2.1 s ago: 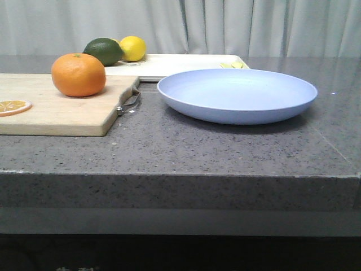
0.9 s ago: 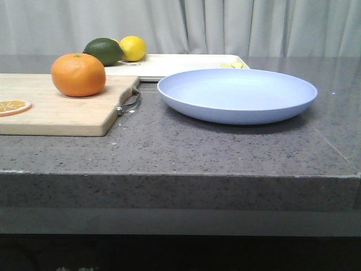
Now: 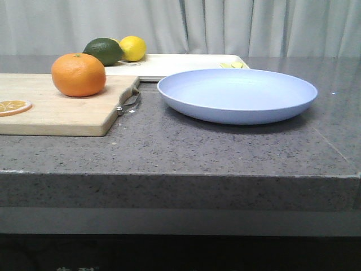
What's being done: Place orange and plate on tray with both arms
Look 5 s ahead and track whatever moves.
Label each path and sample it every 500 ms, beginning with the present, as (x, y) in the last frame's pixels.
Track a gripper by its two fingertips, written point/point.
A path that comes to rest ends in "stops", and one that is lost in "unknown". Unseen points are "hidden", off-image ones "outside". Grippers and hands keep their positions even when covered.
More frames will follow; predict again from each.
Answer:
orange: (78, 75) (78, 75) (78, 75) (78, 75) (78, 75) (78, 75) (78, 74) (77, 73) (151, 50) (217, 56) (233, 79)
robot's left gripper: outside outside outside outside (84, 68)/(127, 62) (106, 102)/(144, 102) (108, 124)/(145, 126) (111, 123)/(141, 125) (159, 78)/(190, 76) (268, 103)/(307, 104) (267, 121)/(307, 124)

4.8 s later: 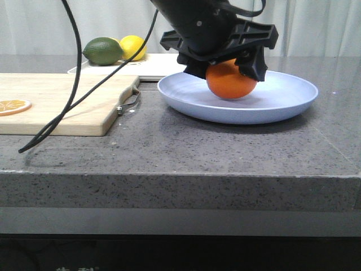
robot's left gripper: (268, 118)/(307, 121) (265, 119)/(311, 123) (256, 66)/(301, 70) (255, 97)/(257, 97) (165, 52)/(165, 52) outside outside stops
robot's right gripper: outside outside outside outside outside outside outside outside (337, 3)/outside (305, 62)/(331, 67) (297, 88)/(313, 91)

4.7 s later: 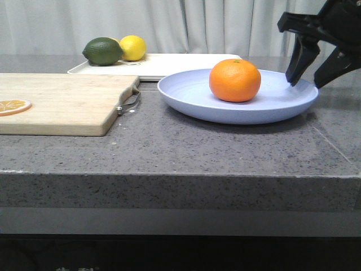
orange: (235, 80) (227, 73) (212, 53) (179, 0) (171, 4) (172, 24) (168, 44) (174, 55) stops
light blue plate: (237, 96) (231, 87) (219, 65) (189, 7) (175, 12) (167, 28) (167, 40) (166, 51) (167, 59) stops
robot's right gripper: (297, 73)/(323, 78) (299, 86)/(305, 88) (285, 51)/(289, 52) outside (226, 19)/(228, 21) (210, 32)/(212, 34) (214, 34)/(216, 36) (213, 51)/(215, 53) (211, 50)/(223, 58) outside outside

